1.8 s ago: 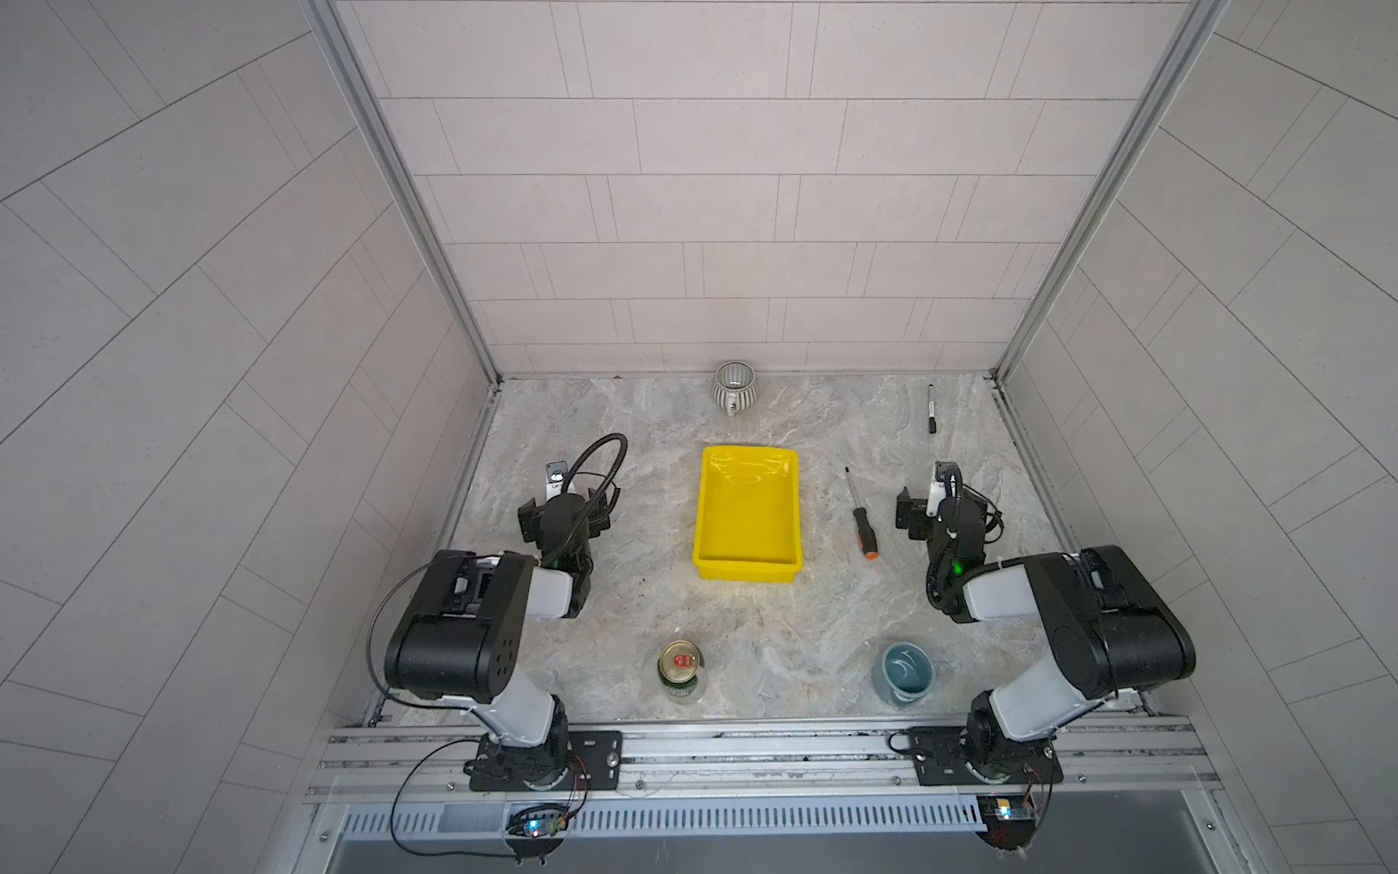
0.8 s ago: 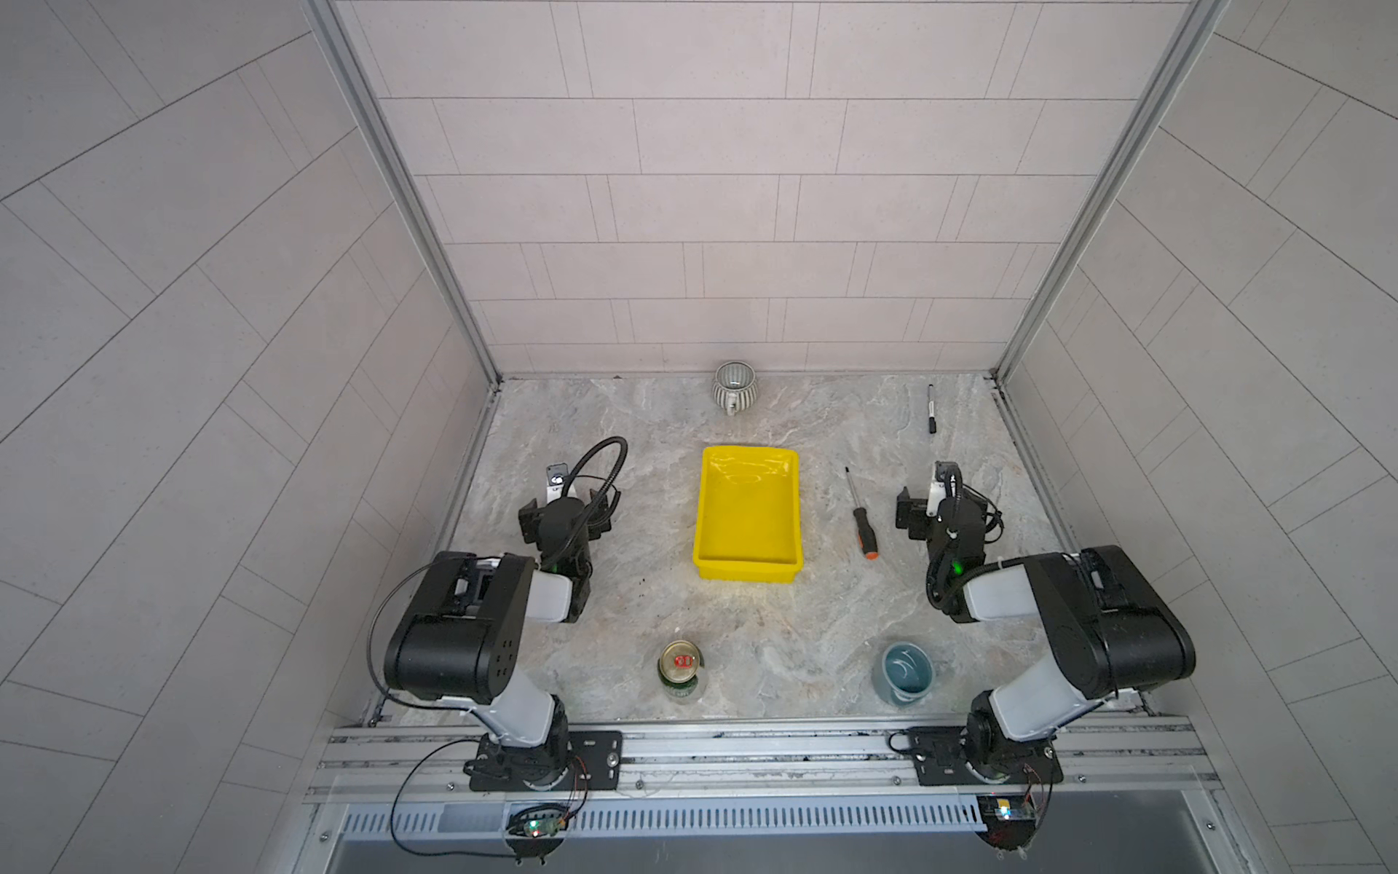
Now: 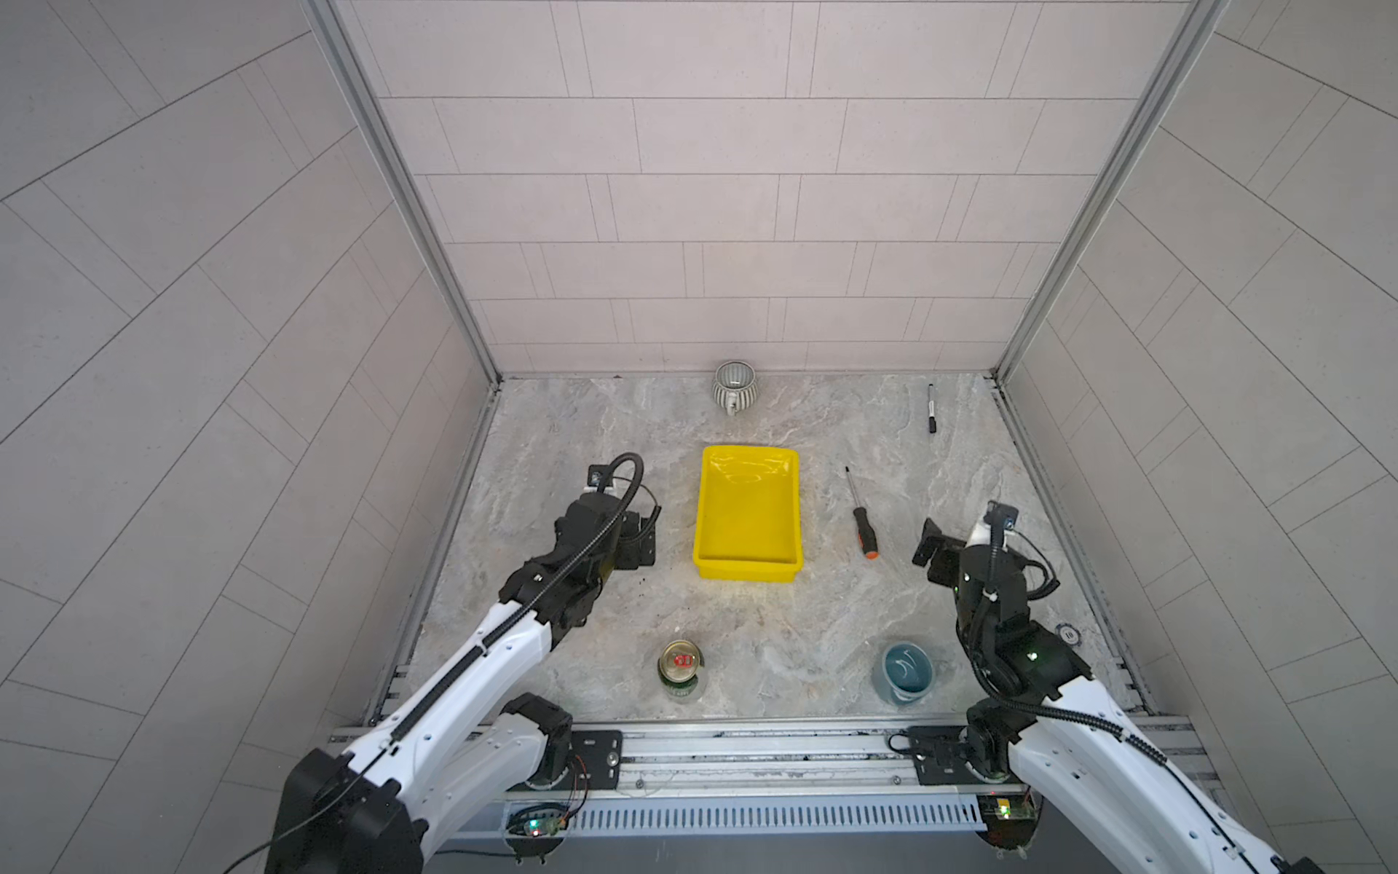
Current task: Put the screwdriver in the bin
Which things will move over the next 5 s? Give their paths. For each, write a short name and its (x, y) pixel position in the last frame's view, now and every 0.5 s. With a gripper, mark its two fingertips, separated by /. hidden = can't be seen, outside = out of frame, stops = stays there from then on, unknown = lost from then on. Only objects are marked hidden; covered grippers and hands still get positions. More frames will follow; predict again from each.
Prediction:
black and orange screwdriver: (863, 520) (863, 520) (863, 520) (863, 520) (863, 520) (866, 523) (871, 507) (770, 489) (734, 506) hidden hidden
left gripper: (581, 520)/(651, 520) (554, 543)/(629, 535) (524, 571)/(602, 551) (514, 583)/(594, 558) (553, 557)/(626, 544) (596, 532)/(661, 532) (586, 538)/(654, 538) stops
right gripper: (926, 522)/(1003, 538) (913, 549)/(987, 558) (874, 524)/(929, 526) (852, 520)/(889, 519) (854, 531)/(880, 529) (859, 536)/(877, 534) (864, 524)/(883, 521) (764, 513)/(783, 511) (726, 523)/(744, 525) stops

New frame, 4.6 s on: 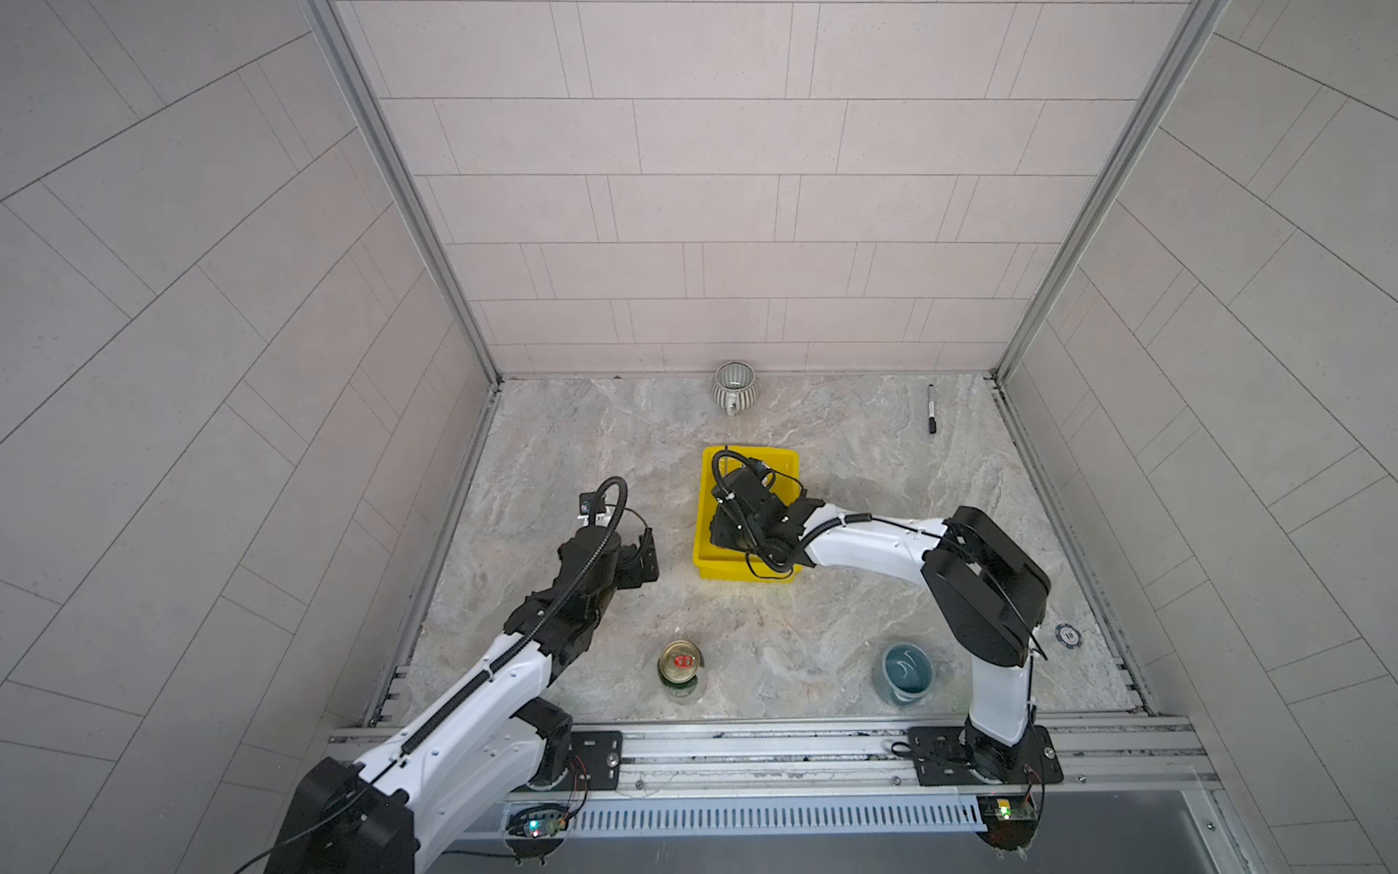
left gripper: (581, 540)/(651, 540) (578, 540)/(648, 540) (577, 540)/(647, 540) (580, 540)/(649, 540) (581, 540)/(651, 540) (581, 540)/(651, 540) (585, 540)/(653, 540) (587, 537)/(655, 537) (568, 494)/(647, 488) (543, 484)/(620, 477) (532, 507)/(605, 496)
right gripper: (714, 531)/(732, 533) (716, 525)/(743, 530) (782, 532)/(827, 530) (862, 487)/(931, 484) (894, 471)/(969, 470) (898, 485)/(968, 485) (906, 486)/(976, 491) stops

